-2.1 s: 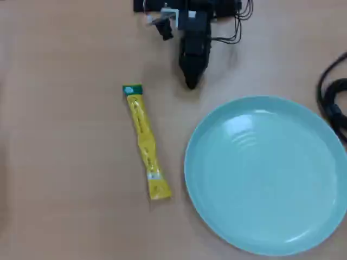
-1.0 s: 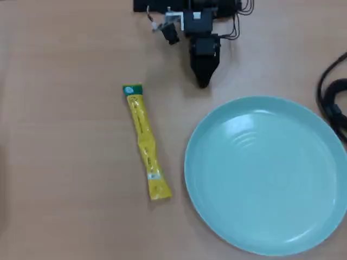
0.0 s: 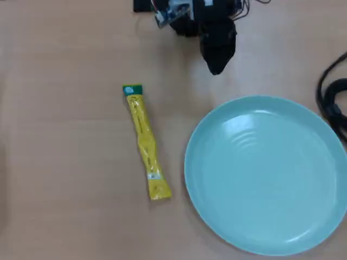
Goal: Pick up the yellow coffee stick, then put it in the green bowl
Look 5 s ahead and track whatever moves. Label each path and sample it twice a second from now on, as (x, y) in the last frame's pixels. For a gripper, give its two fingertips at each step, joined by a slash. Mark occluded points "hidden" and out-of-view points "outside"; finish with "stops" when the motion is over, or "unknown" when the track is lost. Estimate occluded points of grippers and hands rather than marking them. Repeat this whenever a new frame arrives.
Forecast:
yellow coffee stick: (146, 142) (146, 142) (146, 142) (146, 142) (146, 142) (146, 142) (146, 142) (146, 142) (146, 142) (152, 142) (159, 139)
gripper: (219, 80)/(219, 80) (223, 72)/(223, 72) (225, 85)/(225, 85) (199, 96)/(199, 96) (172, 110)/(177, 107) (144, 123)/(166, 112) (136, 131)/(162, 122) (127, 140)/(161, 127) (125, 145)/(159, 133) (130, 143)/(159, 135) (157, 137)/(157, 137)

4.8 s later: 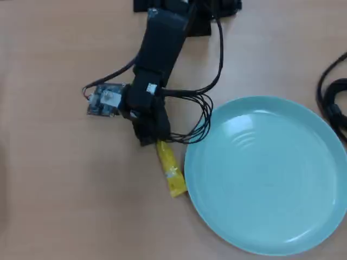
yellow coffee stick: (161, 140) (157, 136) (151, 124) (159, 106) (195, 100) (238, 98) (273, 99) (276, 117) (280, 134) (279, 150) (272, 171)
gripper: (157, 138)/(157, 138) (154, 135)/(154, 135) (148, 130)/(148, 130) (146, 112)/(146, 112) (160, 107)/(160, 107) (255, 104)/(255, 104) (288, 124)/(288, 124) (296, 146)/(296, 146) (287, 156)/(287, 156) (290, 170)/(290, 170) (287, 173)/(287, 173)

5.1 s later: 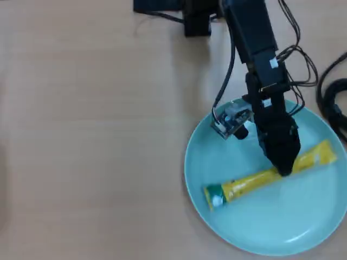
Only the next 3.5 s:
yellow coffee stick: (271, 175) (267, 185) stops
gripper: (290, 178)/(286, 173) (300, 191)/(282, 163) (284, 175)/(268, 140) (233, 131)/(229, 100) (198, 104)/(203, 83) (192, 97)/(197, 80) (197, 93)/(197, 74) (196, 86)/(196, 80)

